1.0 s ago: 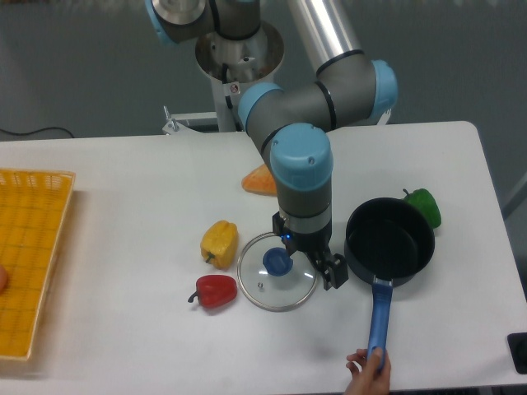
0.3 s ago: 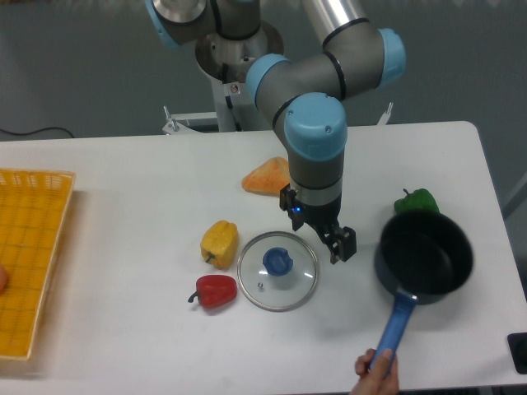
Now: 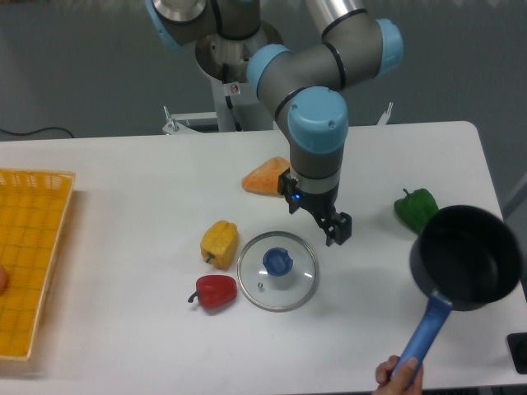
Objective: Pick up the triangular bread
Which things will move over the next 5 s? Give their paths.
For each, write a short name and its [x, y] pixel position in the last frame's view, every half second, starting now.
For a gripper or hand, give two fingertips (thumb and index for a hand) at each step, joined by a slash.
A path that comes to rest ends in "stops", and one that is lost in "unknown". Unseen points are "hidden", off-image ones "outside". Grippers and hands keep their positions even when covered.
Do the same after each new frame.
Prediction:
black saucepan with blue handle: [462, 269] [465, 251] [457, 251] [449, 249] [441, 247] [439, 247] [437, 247] [432, 247] [427, 246] [432, 248] [433, 248]
human hand: [413, 360]/[394, 358] [422, 361]/[400, 360] [413, 358]/[392, 357] [407, 356]/[387, 356] [401, 355]/[381, 355] [398, 355]/[380, 355] [398, 354]/[379, 354] [395, 352]/[376, 353] [391, 352]/[372, 352] [394, 352]/[375, 353] [395, 352]/[376, 354]
gripper: [336, 238]/[299, 210] [305, 223]/[273, 194] [275, 210]/[252, 178] [272, 199]/[255, 164] [279, 195]/[265, 161] [278, 193]/[264, 159] [276, 196]/[263, 161] [274, 195]/[261, 161] [275, 193]/[267, 174] [272, 186]/[271, 182] [276, 183]/[274, 180]

